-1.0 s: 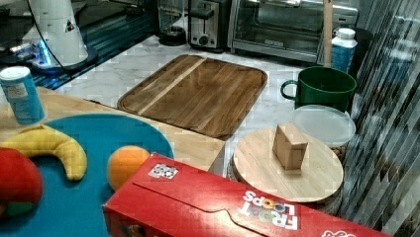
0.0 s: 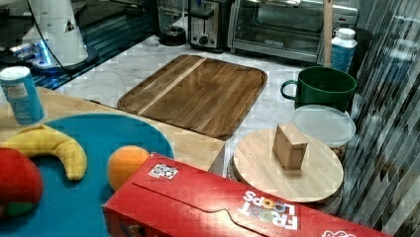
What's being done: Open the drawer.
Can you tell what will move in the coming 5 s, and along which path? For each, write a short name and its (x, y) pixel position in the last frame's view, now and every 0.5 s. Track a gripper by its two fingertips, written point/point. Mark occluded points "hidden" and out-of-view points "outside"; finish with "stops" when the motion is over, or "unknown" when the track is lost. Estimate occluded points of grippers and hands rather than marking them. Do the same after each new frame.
wooden drawer with black handle: (140, 122) (140, 122) (140, 122) (140, 122) (140, 122) (140, 122) (140, 122) (140, 122) (140, 122) (143, 118) (146, 115)
black robot gripper with blue fingertips: outside outside (160, 45)/(187, 36) (156, 59)/(180, 50) (153, 81)/(176, 69) (149, 102)/(172, 87) (144, 109)/(169, 97) (139, 117)/(165, 107) (133, 124)/(161, 117) (146, 119)/(172, 111) (158, 115)/(184, 106)

